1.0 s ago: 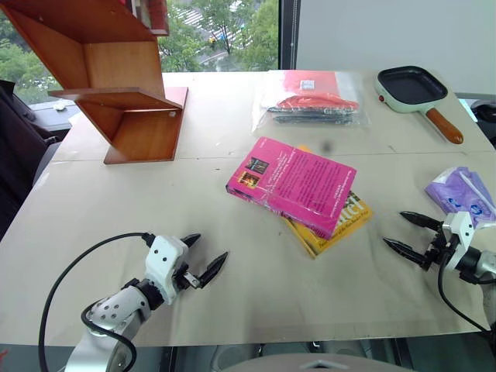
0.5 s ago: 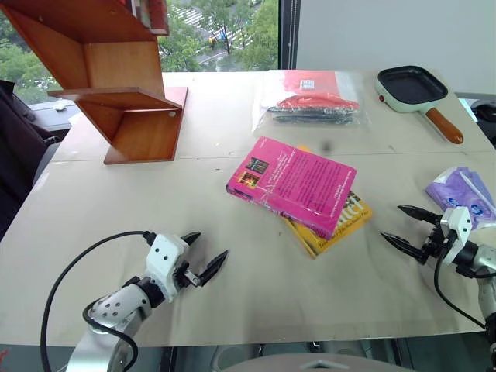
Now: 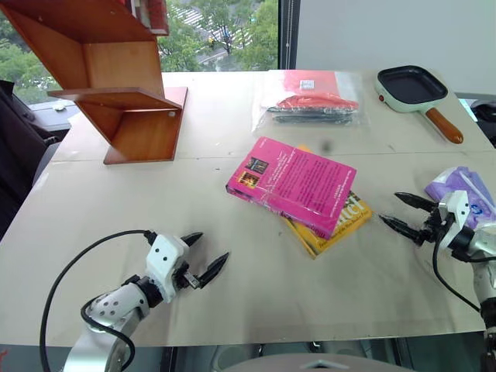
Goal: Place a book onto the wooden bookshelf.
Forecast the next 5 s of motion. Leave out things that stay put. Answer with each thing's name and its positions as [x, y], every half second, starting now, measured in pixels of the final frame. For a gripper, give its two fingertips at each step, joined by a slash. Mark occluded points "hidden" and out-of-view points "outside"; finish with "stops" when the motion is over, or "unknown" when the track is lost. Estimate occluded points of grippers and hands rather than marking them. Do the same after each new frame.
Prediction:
pink book: [292, 184] [289, 185] [288, 188] [284, 190] [291, 190] [293, 191] [297, 190] [302, 187] [262, 54] [165, 43] [120, 54]
left gripper: [204, 232]/[229, 252] [202, 219]/[226, 246] [203, 208]/[225, 239] [206, 206]/[227, 238] [244, 209]/[239, 224] [265, 191]/[259, 207] [276, 185]/[271, 199] [281, 187]/[277, 197] [243, 85]/[236, 92] [139, 60]/[144, 36] [102, 68]/[107, 46]
right gripper: [394, 193]/[378, 215] [363, 176]/[358, 186] [329, 166]/[332, 171] [328, 177]/[329, 182] [374, 177]/[372, 181] [409, 212]/[400, 247] [416, 212]/[401, 257] [412, 203]/[396, 246] [384, 150]/[373, 186] [355, 115]/[349, 150] [367, 94]/[362, 124]

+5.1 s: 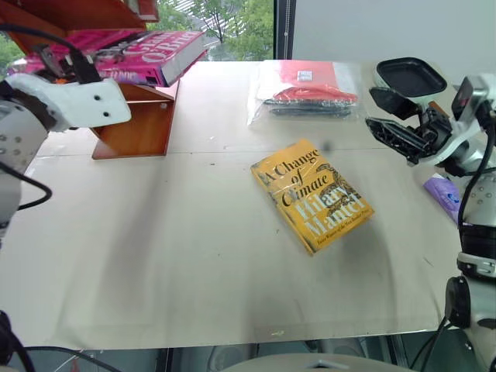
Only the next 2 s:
pink book: [111, 57] [90, 55] [88, 74] [93, 74] [96, 75]
left gripper: [95, 70]/[99, 48] [68, 66]/[68, 45] [64, 87]/[58, 56] [29, 96]/[20, 50] [125, 156]/[139, 146]
right gripper: [369, 90]/[365, 119] [374, 90]/[368, 120] [375, 96]/[367, 125] [374, 100]/[366, 129] [377, 150]/[363, 174]

